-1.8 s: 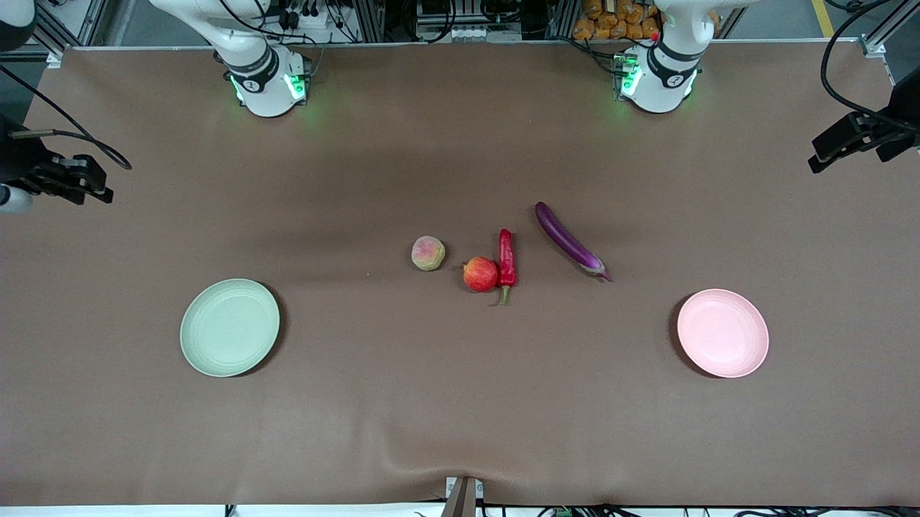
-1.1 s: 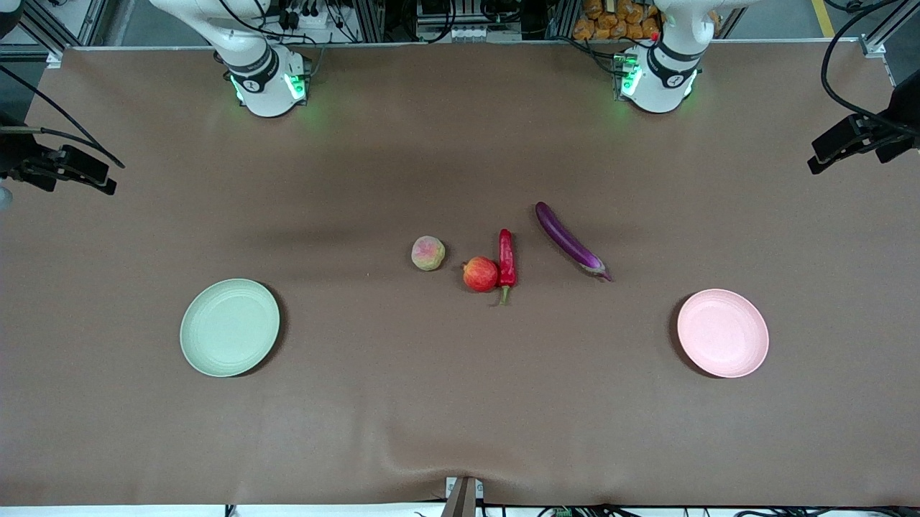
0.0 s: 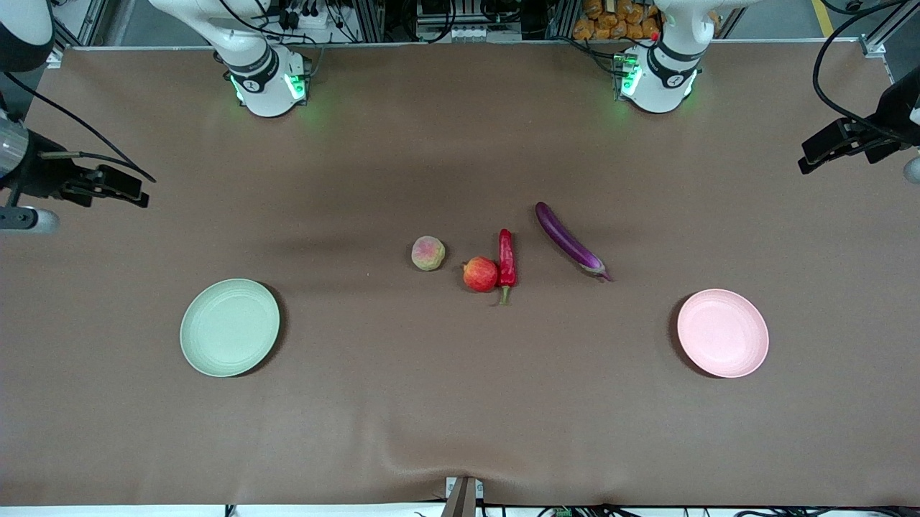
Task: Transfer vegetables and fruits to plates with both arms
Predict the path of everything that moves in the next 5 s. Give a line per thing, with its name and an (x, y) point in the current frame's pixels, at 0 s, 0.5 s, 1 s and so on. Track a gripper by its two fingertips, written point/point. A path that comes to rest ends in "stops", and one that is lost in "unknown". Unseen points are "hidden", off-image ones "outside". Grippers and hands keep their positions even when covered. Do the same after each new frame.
purple eggplant: (571, 241) (571, 241) (571, 241) (571, 241) (571, 241) (571, 241) (571, 243) (574, 249) (576, 255) (662, 290) (732, 316)
robot's left gripper: (804, 169)/(864, 159) (801, 170)/(862, 160) (796, 175)/(856, 165) (772, 190)/(831, 182) (708, 210)/(764, 206) (617, 253)/(660, 244) (563, 247)/(593, 227) (553, 251)/(578, 229) (562, 256)/(573, 247) (636, 295)/(649, 287) (737, 319)/(751, 313)
robot's right gripper: (95, 202)/(146, 203) (155, 218)/(195, 221) (203, 219)/(236, 227) (245, 224)/(273, 236) (258, 250)/(285, 263) (275, 283)/(302, 296) (290, 289)/(322, 294) (288, 295)/(323, 295) (285, 293)/(322, 292) (280, 276)/(319, 273) (321, 256)/(362, 246)

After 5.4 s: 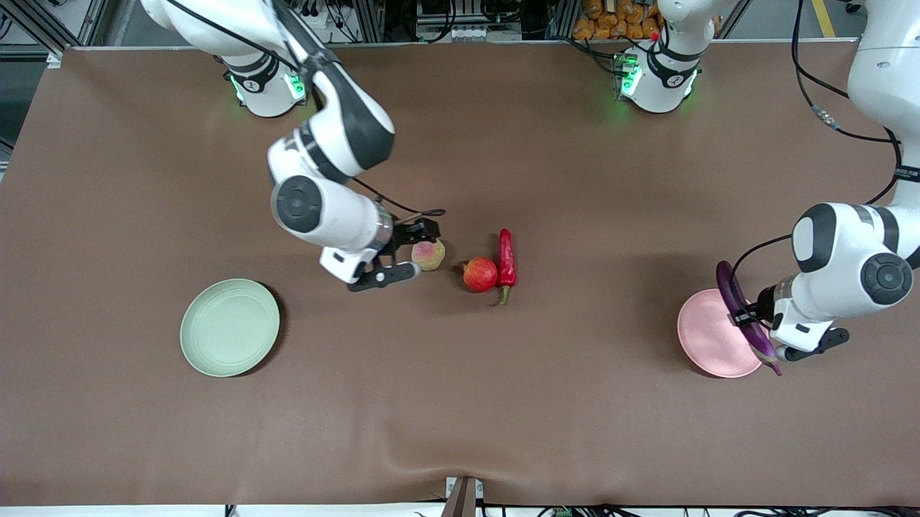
purple eggplant: (745, 316) (735, 319) (724, 324) stops
red chili pepper: (506, 263) (506, 263) (506, 263) (506, 263) (506, 263) (506, 263) (506, 263) (515, 270) (557, 293) (636, 325) (695, 342)
pink-green peach: (427, 253) (427, 253) (427, 253) (427, 253) (427, 253) (403, 262) (322, 276) (242, 291) (213, 304) (214, 313) (211, 318)
robot's left gripper: (732, 319)/(746, 313) (721, 318)/(734, 313) (715, 325)/(732, 319) (701, 331)/(735, 319) (647, 306)/(685, 296) (548, 267)/(584, 260) (487, 240)/(522, 232) (495, 251)/(518, 246) (533, 281)/(543, 278) (622, 311)/(633, 307) (697, 325)/(708, 320)
robot's right gripper: (393, 249)/(433, 238) (400, 263)/(438, 253) (399, 268)/(436, 259) (413, 252)/(449, 248) (414, 256)/(444, 253) (395, 266)/(427, 263) (305, 276)/(339, 267) (213, 299)/(245, 282) (198, 316)/(229, 295) (200, 329)/(227, 306) (195, 333)/(220, 308)

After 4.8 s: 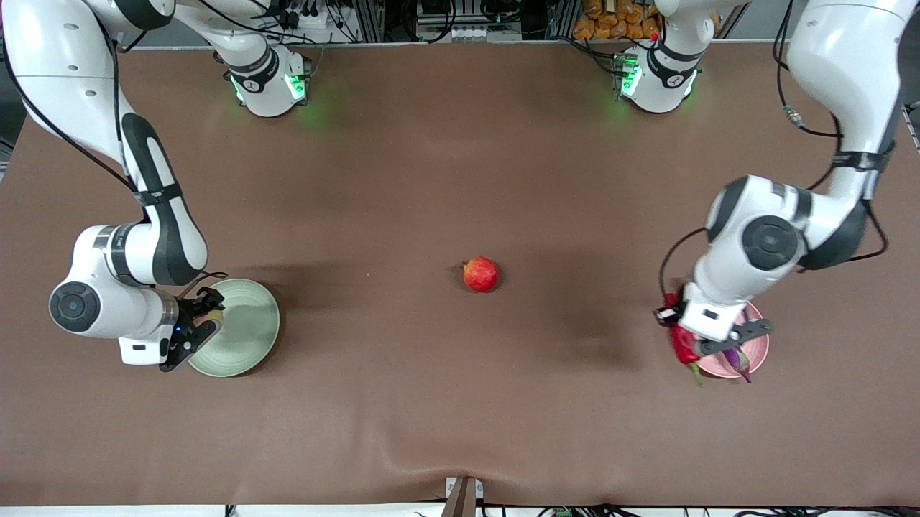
red chili pepper: (681, 339) (708, 344) (712, 346) (703, 345) stops
red pomegranate: (480, 274) (480, 274) (480, 274) (480, 274) (480, 274) (480, 275) (479, 279) (477, 283) (402, 294) (319, 306) (240, 317)
robot's left gripper: (672, 323)/(684, 318) (700, 331)/(710, 325) (706, 337)/(721, 328) (719, 356)/(752, 335) (732, 338)/(772, 318) (745, 283)/(793, 267) (746, 233)/(800, 222) (760, 197)/(817, 186) (761, 192)/(819, 181) (769, 190)/(827, 180) (772, 178)/(829, 170)
robot's right gripper: (193, 332)/(219, 308) (197, 336)/(225, 308) (236, 326)/(269, 300) (333, 289)/(372, 274) (437, 274)/(473, 257) (457, 283)/(488, 260) (469, 287)/(497, 263) (467, 295)/(492, 275) (365, 321)/(400, 304) (252, 326)/(285, 311) (225, 328)/(254, 310)

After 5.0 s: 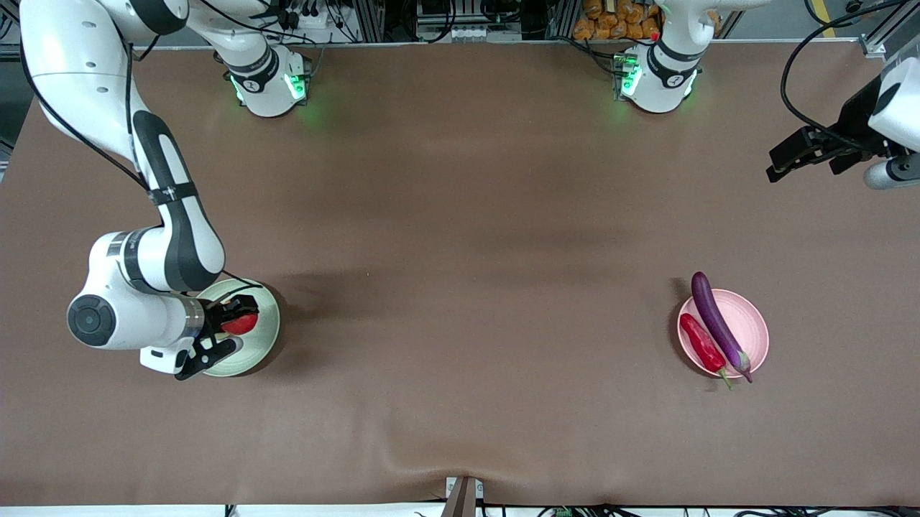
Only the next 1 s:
robot's left gripper: (772, 178)/(829, 170) (780, 165)/(836, 156) (776, 152)/(833, 145)
robot's right gripper: (225, 328)/(254, 310) (200, 330)/(237, 309) (104, 251)/(160, 238)

